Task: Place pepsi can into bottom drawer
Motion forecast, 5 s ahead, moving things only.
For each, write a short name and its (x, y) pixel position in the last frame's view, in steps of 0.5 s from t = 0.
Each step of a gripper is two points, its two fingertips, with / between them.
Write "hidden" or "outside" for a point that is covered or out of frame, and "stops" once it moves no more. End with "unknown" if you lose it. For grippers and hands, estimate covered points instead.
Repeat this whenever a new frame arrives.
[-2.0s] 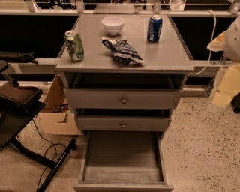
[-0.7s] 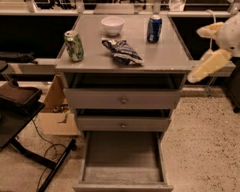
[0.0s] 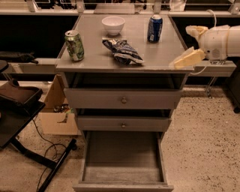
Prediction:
robot gripper: (171, 66)/(186, 29) (166, 64)/(185, 30) (161, 58)/(182, 29) (156, 50)/(179, 25) (152, 45)/(178, 24) (149, 41)/(175, 24) (146, 38)/(171, 23) (146, 33)/(166, 21) (148, 29)/(159, 22) (149, 29)/(160, 22) (151, 28)/(162, 20)

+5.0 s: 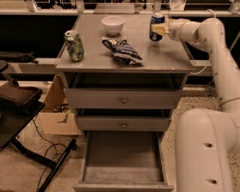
blue pepsi can: (157, 27) (176, 18) (200, 4) (200, 35) (203, 99) (199, 112) (196, 124) (184, 129) (170, 142) (162, 146) (154, 149)
robot gripper: (151, 28)/(162, 20) (171, 18)/(182, 12) (196, 2)/(209, 0) (196, 35)/(209, 27) (197, 103)/(212, 91) (194, 115)/(208, 104) (191, 128)/(204, 118) (180, 133)/(192, 123) (166, 147)/(176, 136) (158, 150)/(167, 140) (151, 153)/(159, 143)

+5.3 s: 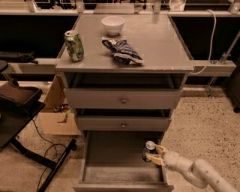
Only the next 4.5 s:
blue pepsi can: (149, 152) (137, 153) (129, 154) (126, 154) (126, 154) (126, 154) (125, 158) stops
robot gripper: (146, 155)/(153, 145) (135, 157)/(141, 146) (127, 158)/(133, 147) (123, 159)/(129, 148) (124, 158)/(129, 148) (123, 159)/(129, 148) (125, 168)/(133, 141) (126, 168)/(134, 140) (137, 173)/(143, 141) (153, 180)/(155, 143)

